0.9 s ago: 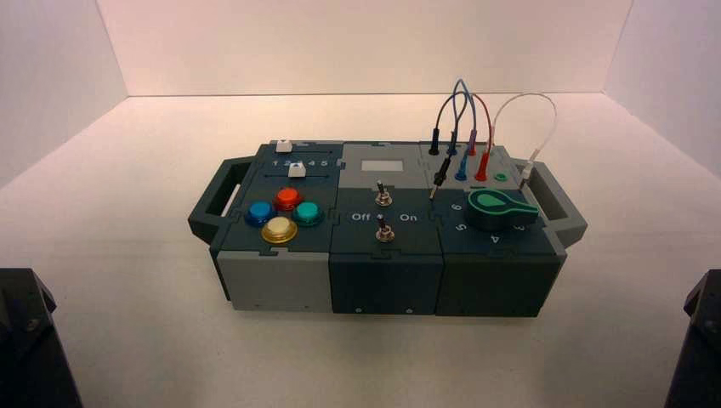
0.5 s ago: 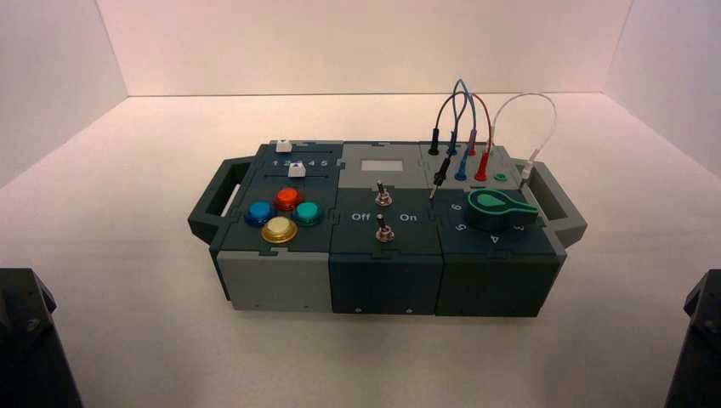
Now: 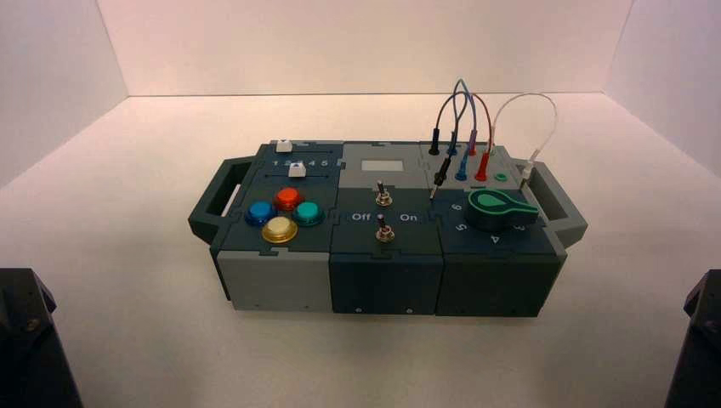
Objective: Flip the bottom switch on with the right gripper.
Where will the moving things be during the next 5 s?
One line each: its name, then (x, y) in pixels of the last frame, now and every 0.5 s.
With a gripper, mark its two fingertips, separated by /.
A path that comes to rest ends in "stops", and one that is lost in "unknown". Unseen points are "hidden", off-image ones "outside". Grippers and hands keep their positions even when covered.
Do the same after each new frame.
left gripper: outside outside outside outside (169, 25)/(173, 23) (193, 106)/(199, 104) (212, 147)/(219, 144) (216, 177)/(223, 175) (223, 183)/(230, 181) (228, 192)/(235, 189) (230, 196)/(237, 194)
right gripper: outside outside outside outside (575, 17)/(578, 23) (526, 48)/(531, 55) (475, 80)/(481, 87) (419, 99)/(426, 105) (404, 130)/(411, 135) (386, 156)/(393, 160) (368, 171)/(374, 175)

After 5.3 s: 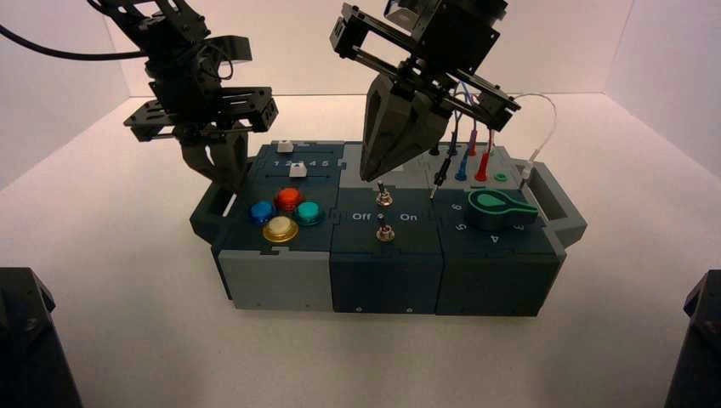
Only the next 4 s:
right gripper: (362, 178)/(368, 181) (354, 192)/(361, 195) (358, 213)/(365, 216) (363, 221)/(370, 223) (361, 221)/(368, 223) (360, 221)/(367, 223) (361, 224)/(367, 226) (368, 226)/(375, 229) (376, 228)/(383, 230)

